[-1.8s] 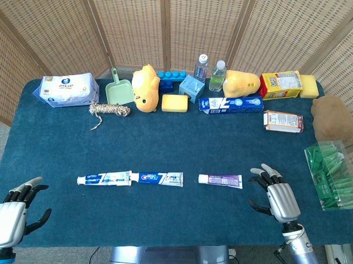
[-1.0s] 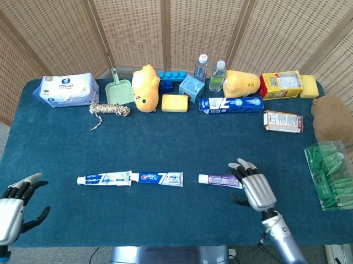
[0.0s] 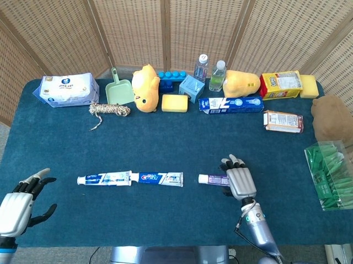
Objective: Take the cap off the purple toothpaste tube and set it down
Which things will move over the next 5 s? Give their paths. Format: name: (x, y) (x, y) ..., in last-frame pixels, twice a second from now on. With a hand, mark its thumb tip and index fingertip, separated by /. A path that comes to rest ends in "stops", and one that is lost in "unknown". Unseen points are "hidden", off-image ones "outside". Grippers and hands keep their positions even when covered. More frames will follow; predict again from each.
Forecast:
purple toothpaste tube: (220, 180) (220, 179) (220, 179) (219, 178) (217, 175) (219, 174) (221, 176) (217, 184) (204, 193) (190, 201) (180, 206)
left robot hand: (56, 205)/(56, 179) (57, 206)/(57, 179) (57, 207)/(57, 180) (57, 208)/(57, 180) (56, 207)/(56, 179) (64, 202)/(65, 172) (76, 197)/(79, 169) (93, 195)/(100, 170) (114, 198)/(124, 176) (132, 202)/(143, 182) (146, 206)/(156, 190)
right robot hand: (224, 191)/(220, 167) (228, 186)/(226, 167) (227, 186)/(224, 167) (225, 185)/(221, 166) (223, 184)/(220, 166) (224, 183)/(223, 169) (224, 183)/(225, 171) (219, 189)/(222, 177) (206, 199)/(209, 187) (193, 207)/(194, 194) (183, 212)/(184, 199)

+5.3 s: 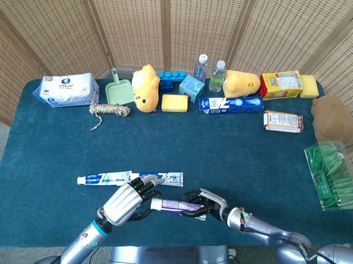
left robot hand: (152, 209)/(161, 195) (152, 208)/(159, 194) (153, 208)/(162, 195) (154, 209)/(163, 196) (155, 210)/(163, 197) (155, 210)/(163, 196) (153, 207)/(160, 195) (151, 205)/(165, 192) (151, 205)/(164, 184) (149, 206)/(165, 186) (152, 206)/(165, 191)
right robot hand: (181, 213)/(183, 200) (182, 212)/(183, 199) (183, 212)/(184, 199) (185, 213)/(185, 200) (187, 212)/(188, 199) (188, 210)/(189, 198) (190, 208)/(191, 196) (190, 207)/(191, 195) (188, 205)/(188, 194) (184, 205)/(184, 193) (184, 207)/(184, 195)

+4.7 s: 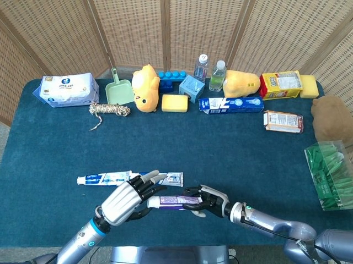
purple toothpaste tube: (175, 202) (178, 204) (179, 206) (179, 211) (181, 207) (196, 183) (211, 160) (215, 150) stops
left robot hand: (151, 207)/(166, 188) (152, 205)/(164, 193) (151, 201)/(161, 188) (150, 198)/(161, 185) (144, 195)/(154, 180) (110, 194)/(119, 176) (82, 197)/(87, 177) (71, 198)/(75, 177) (61, 197)/(64, 176) (44, 203)/(45, 181) (33, 211)/(33, 189)
right robot hand: (183, 206)/(184, 194) (185, 208)/(184, 196) (186, 212)/(185, 199) (186, 216)/(185, 202) (188, 212)/(188, 198) (201, 189)/(204, 177) (214, 167)/(218, 155) (223, 151)/(229, 134) (230, 152)/(235, 130) (240, 168)/(240, 149) (256, 183)/(253, 167)

